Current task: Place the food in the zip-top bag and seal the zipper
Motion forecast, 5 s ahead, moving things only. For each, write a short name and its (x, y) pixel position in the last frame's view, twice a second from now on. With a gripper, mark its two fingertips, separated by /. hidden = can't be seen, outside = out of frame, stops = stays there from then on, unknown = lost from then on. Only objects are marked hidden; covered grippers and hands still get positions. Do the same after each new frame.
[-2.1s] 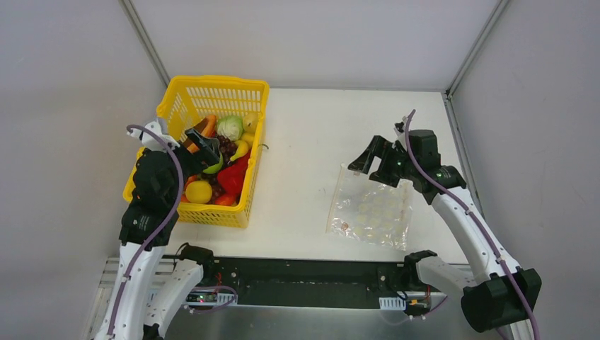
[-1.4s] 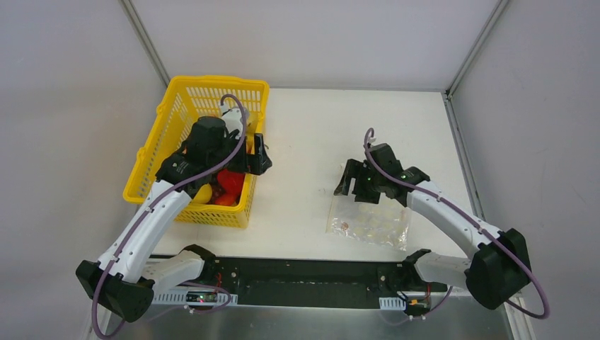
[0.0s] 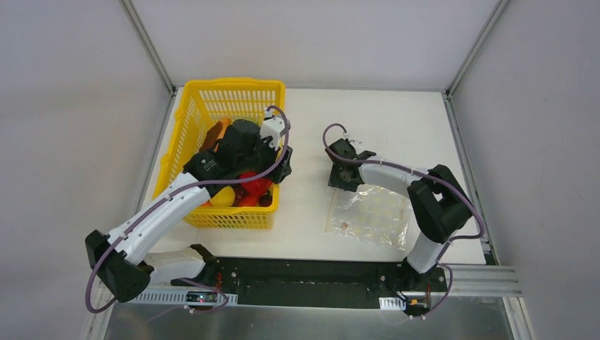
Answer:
clear zip-top bag: (371, 207) (368, 207) (369, 204) (369, 194) (368, 197) (363, 197) (364, 200) (364, 203) (358, 201) (353, 190) (350, 186)
robot's left gripper: (275, 157)/(291, 169) (266, 155)/(285, 169) (286, 165)/(303, 181) (322, 189)/(339, 204) (334, 186)/(351, 196) (339, 191)/(351, 197) (336, 185)/(352, 194) (337, 194)/(345, 198) (344, 191)/(344, 191) (344, 185)/(344, 185) (343, 183)/(343, 183)
robot's right gripper: (334, 185)/(345, 187) (338, 184)/(338, 184) (336, 184)/(336, 184) (353, 174)/(353, 174) (353, 178)/(353, 178) (354, 180)/(354, 180) (355, 182)/(355, 182) (356, 183)/(356, 183) (366, 190)/(366, 190) (359, 189)/(365, 191) (357, 184)/(359, 185)

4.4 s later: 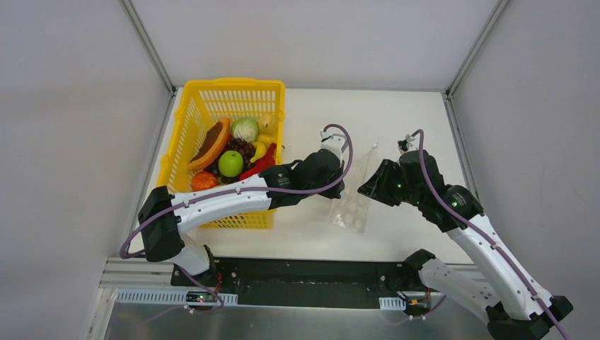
clear zip-top bag: (353, 191) (351, 187) (348, 183) (356, 173) (359, 175) (355, 183) (353, 189) stops
robot's left gripper: (344, 186)/(344, 186) (343, 184)/(343, 184) (347, 182)/(347, 182) (332, 176)/(332, 176) (332, 175)/(336, 175) (328, 178)/(340, 181) (338, 183)/(338, 183) (338, 185)/(338, 185) (330, 183)/(330, 184) (318, 178)/(326, 180) (307, 170)/(334, 177)
robot's right gripper: (360, 189)/(366, 192) (357, 184)/(359, 185) (359, 183)/(360, 184) (377, 175)/(377, 175) (379, 177)/(379, 177) (365, 177)/(365, 177) (360, 178)/(363, 179) (361, 176)/(365, 177) (364, 180)/(364, 180) (365, 181)/(365, 181) (359, 177)/(359, 177)

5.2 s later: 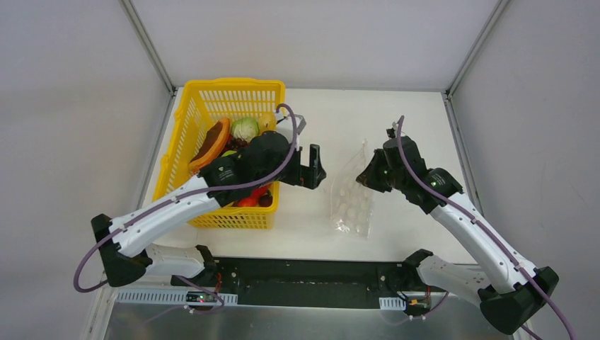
green apple: (231, 163) (231, 163) (231, 163) (231, 163) (231, 163) (230, 164) (234, 160) (252, 154) (309, 165) (328, 176) (341, 185)
robot's left gripper: (297, 164)/(325, 173) (219, 163)/(251, 161) (212, 167)/(241, 160) (220, 168)/(245, 162) (217, 165)/(241, 158) (218, 165)/(239, 159) (223, 160)/(244, 153) (246, 152)/(265, 150) (307, 161)/(322, 169) (340, 179)/(354, 191) (336, 180)/(352, 192)

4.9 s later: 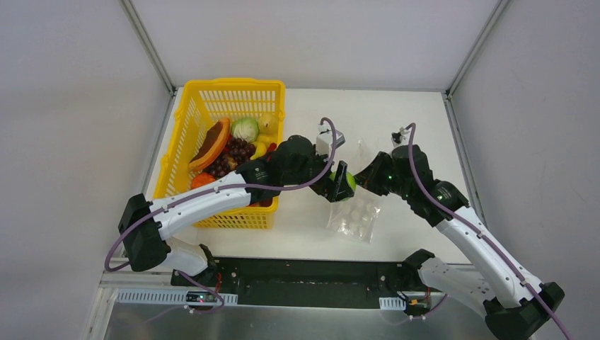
clear zip-top bag: (355, 195) (352, 197) (350, 198) (352, 193) (351, 188) (348, 188) (349, 180) (355, 172) (359, 181) stops
green apple: (342, 185) (339, 185) (335, 185) (330, 193) (346, 201) (345, 202) (347, 197) (355, 190) (363, 197) stops
robot's left gripper: (339, 180)/(354, 192) (327, 176)/(346, 187) (326, 176)/(345, 189) (327, 176)/(349, 191) (321, 172)/(344, 187) (313, 176)/(331, 185) (323, 174)/(323, 174) (328, 170)/(340, 175) (285, 159)/(313, 169) (226, 174)/(257, 175) (209, 193)/(239, 189)
robot's right gripper: (353, 178)/(353, 178) (351, 180)/(351, 180) (350, 178)/(350, 178) (350, 175)/(350, 175) (350, 176)/(350, 176) (352, 175)/(352, 175) (364, 170)/(364, 170) (371, 160)/(371, 160) (359, 170)/(359, 170) stops

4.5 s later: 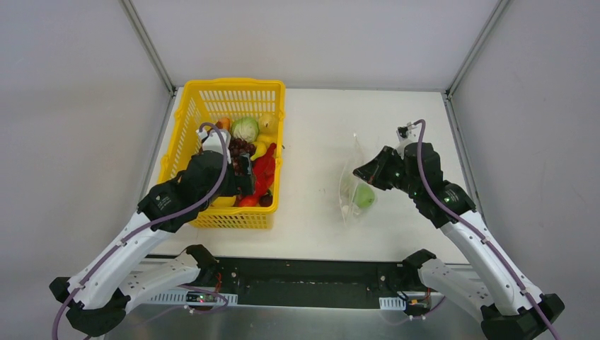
clear zip-top bag: (358, 184) (358, 184) (357, 184) (357, 184) (357, 184) (357, 184) (357, 183) (355, 182) (358, 183) (352, 184) (346, 190)
green apple: (363, 196) (362, 196) (362, 196) (362, 196) (362, 196) (362, 196) (361, 195) (359, 194) (361, 194) (363, 201) (357, 210)
yellow lemon: (222, 196) (222, 196) (222, 196) (222, 196) (222, 194) (225, 183) (264, 177) (326, 177) (344, 174) hidden hidden
robot's left gripper: (224, 176)/(255, 177) (207, 194)/(238, 190) (206, 201)/(233, 194) (212, 199)/(236, 192) (212, 196)/(233, 189) (214, 184)/(235, 178) (240, 166)/(257, 164) (322, 170)/(336, 177) (337, 169)/(356, 179) (324, 166)/(346, 175) (328, 163)/(351, 173)

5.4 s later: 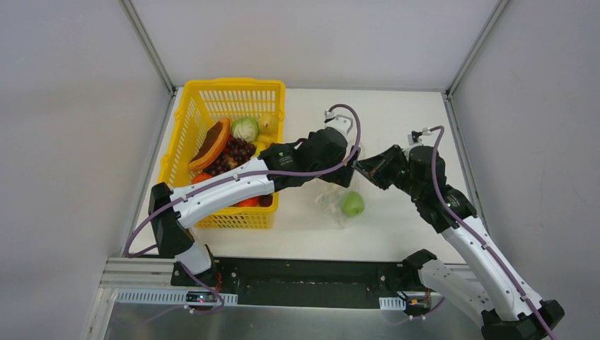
clear zip-top bag: (343, 185) (351, 181) (352, 181) (349, 170) (352, 168) (349, 170) (346, 174) (352, 173) (348, 179) (348, 183) (347, 187)
green apple: (352, 204) (360, 196) (360, 197) (341, 181) (344, 184) (350, 189) (349, 192) (360, 191) (357, 193) stops
yellow lemon: hidden (346, 196) (348, 196) (337, 185) (341, 190) (340, 194) (338, 196) (346, 199) (343, 203) (341, 208) (340, 212)
robot's left gripper: (327, 164)/(352, 175) (323, 162)/(352, 174) (326, 178)/(340, 185) (341, 162)/(341, 162) (344, 175)/(344, 175) (337, 174)/(337, 174) (338, 172)/(338, 172) (335, 172)/(335, 172) (335, 175)/(337, 176) (306, 163)/(334, 170) (266, 150)/(297, 156)
robot's right gripper: (353, 163)/(353, 163) (355, 166)/(355, 166) (356, 166)/(356, 166) (366, 155)/(366, 155) (364, 163)/(364, 163) (351, 169)/(351, 169) (358, 159)/(358, 159) (365, 154)/(365, 154) (361, 166)/(361, 166) (359, 169)/(359, 169) (355, 169)/(355, 169)

